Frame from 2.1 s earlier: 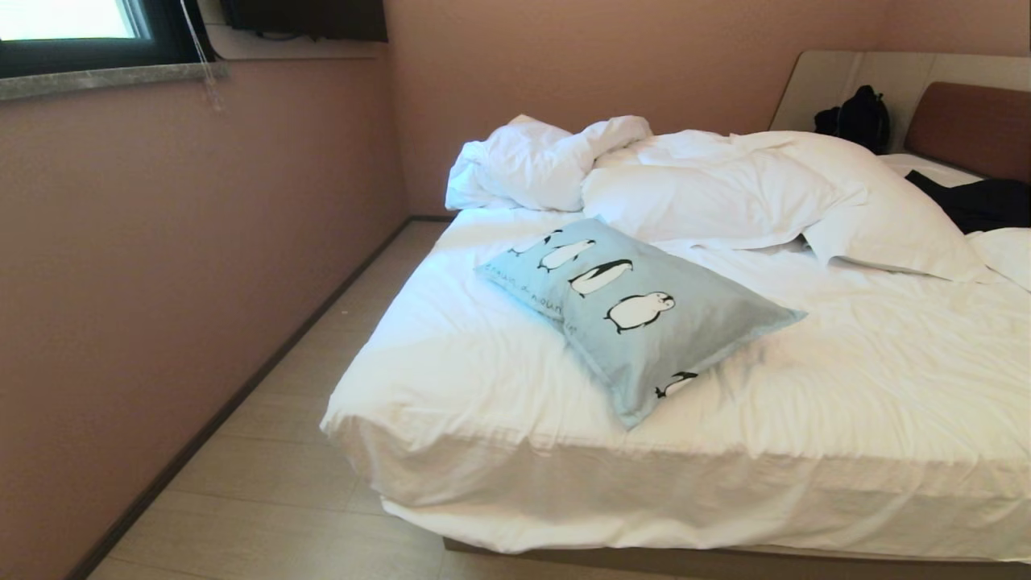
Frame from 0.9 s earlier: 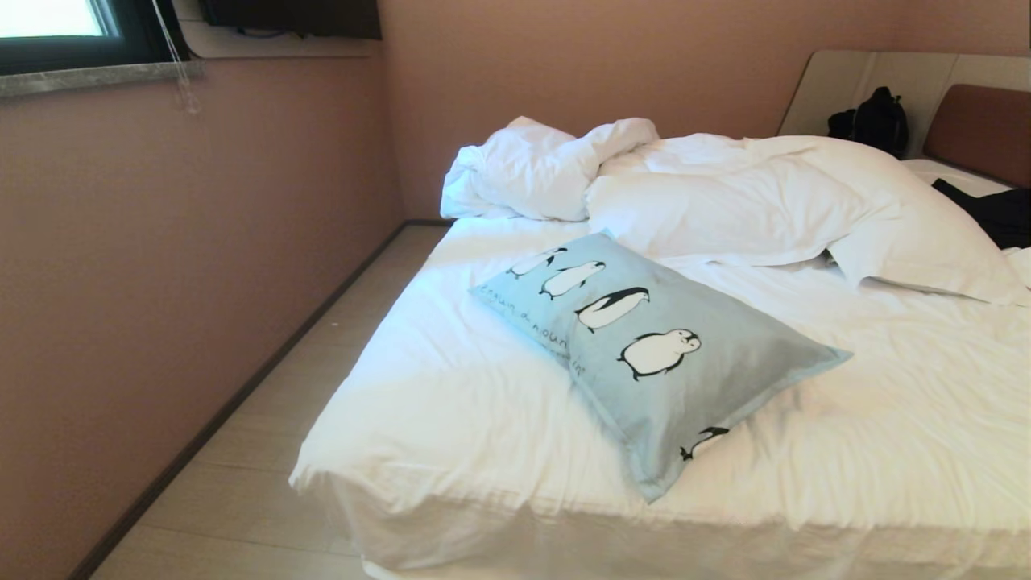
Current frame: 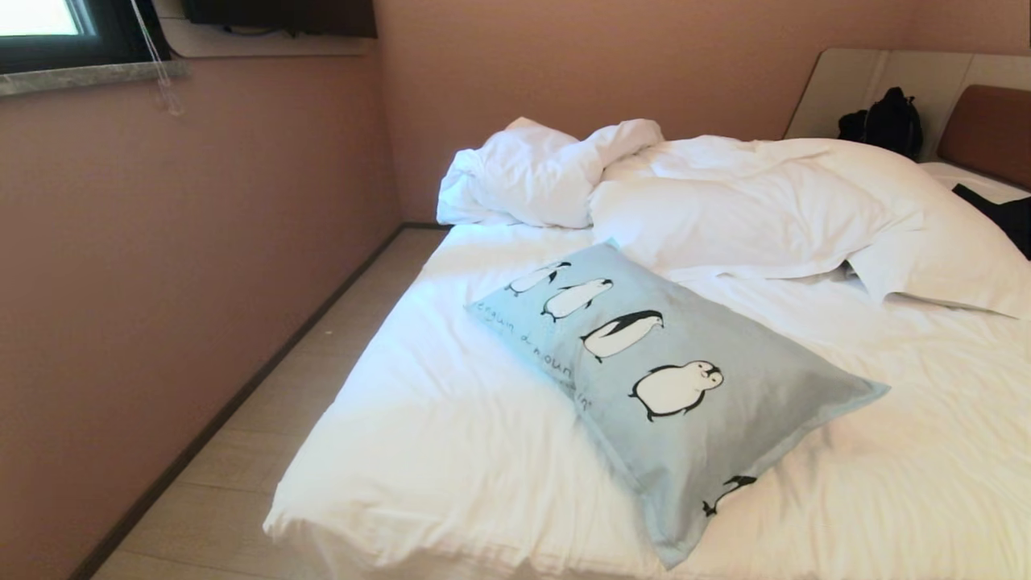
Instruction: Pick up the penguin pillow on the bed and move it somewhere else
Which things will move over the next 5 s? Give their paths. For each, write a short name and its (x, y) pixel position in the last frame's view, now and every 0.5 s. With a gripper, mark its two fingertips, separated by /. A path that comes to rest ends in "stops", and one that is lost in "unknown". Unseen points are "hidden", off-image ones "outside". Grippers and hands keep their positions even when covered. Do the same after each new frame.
light blue penguin pillow: (669, 382) (680, 403) (680, 403) (680, 403) (680, 403) (680, 403) (680, 403) (669, 398) (652, 391) (656, 381) (671, 369)
robot's right gripper: outside outside outside (983, 513)/(983, 513) (798, 373)/(798, 373) (712, 360)/(737, 366) (701, 377)/(754, 377) (692, 429)/(751, 415) (668, 469)/(723, 456) (676, 441)/(703, 436) (703, 402)/(705, 401)

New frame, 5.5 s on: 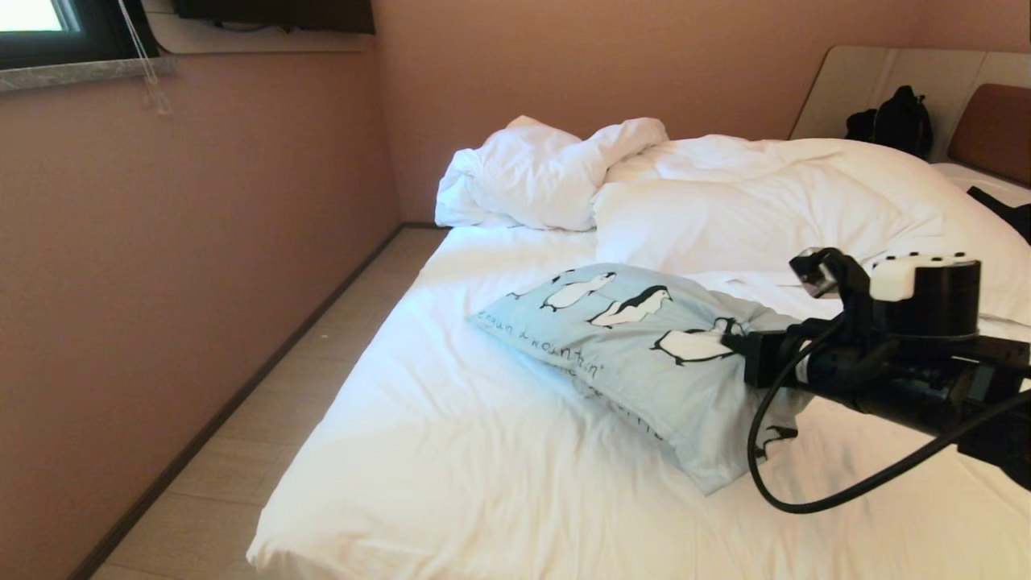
light blue penguin pillow: (686, 356) (738, 336) (841, 299) (888, 275) (912, 264) (919, 262) (921, 261) (939, 261) (953, 261) (960, 261) (971, 259)
robot's right gripper: (722, 331)/(723, 331) (772, 261)/(773, 261) (879, 184)/(880, 184) (989, 123)/(990, 123) (1003, 114)/(1004, 115) (1012, 110)/(1013, 110) outside outside outside outside outside

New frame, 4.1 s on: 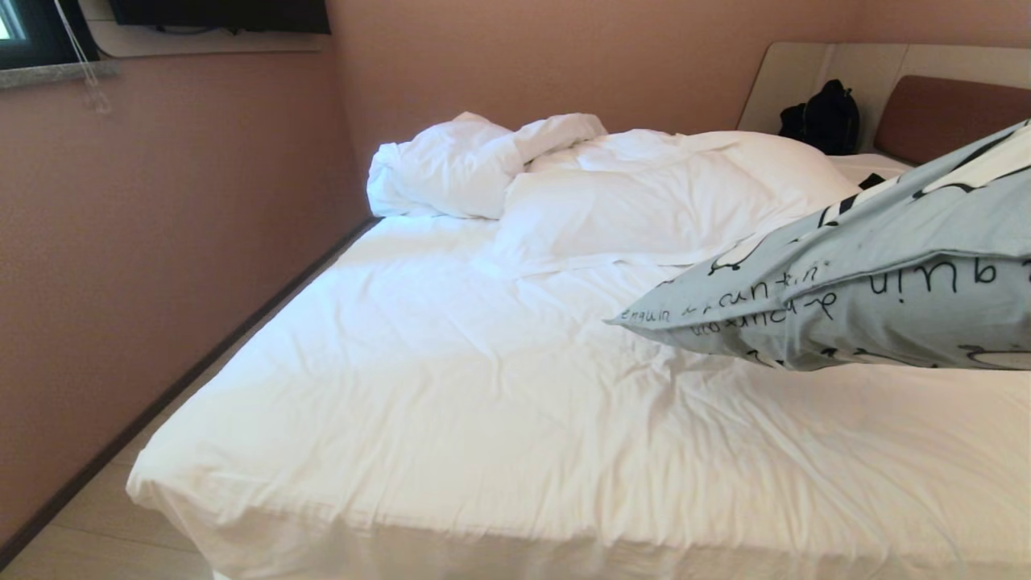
light blue penguin pillow: (955, 261) (962, 261) (974, 258) (984, 255) (994, 245) (1004, 234) (1014, 219) (1021, 220) (1023, 253) (1020, 281) (1021, 288)

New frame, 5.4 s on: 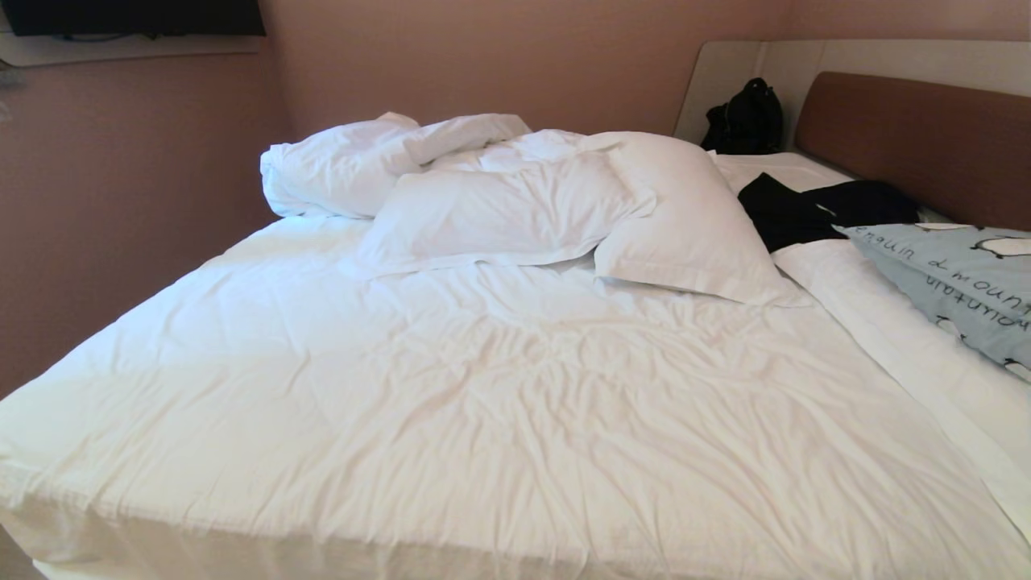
robot's right gripper: outside outside outside outside outside outside outside (871, 542)/(872, 541) outside stops

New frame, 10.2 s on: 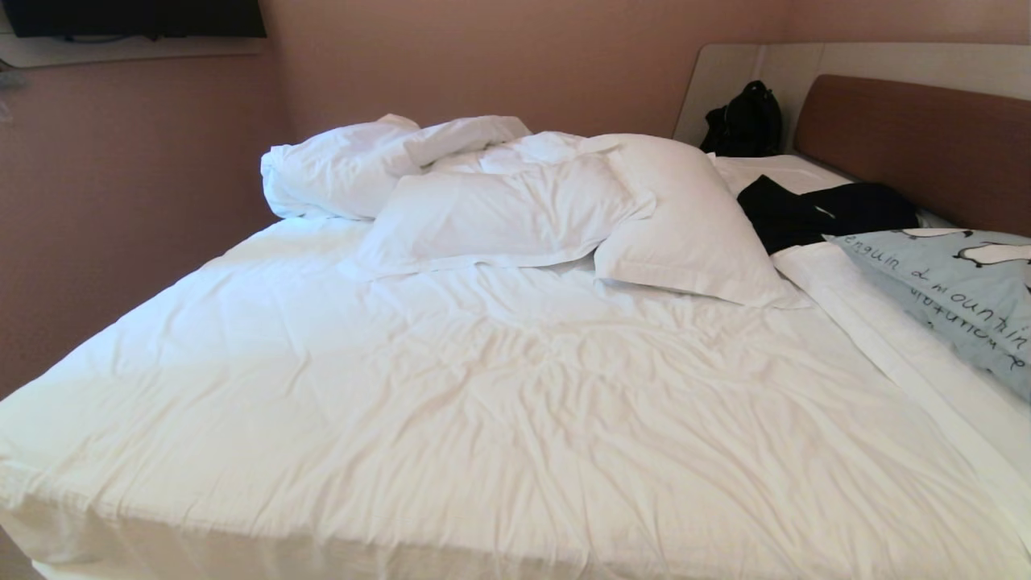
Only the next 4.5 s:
robot's right gripper: outside outside outside outside outside (1025, 346)/(1026, 346) (949, 261)/(950, 261) (899, 224)/(899, 224) (878, 222)/(878, 222) (875, 236)/(875, 236)

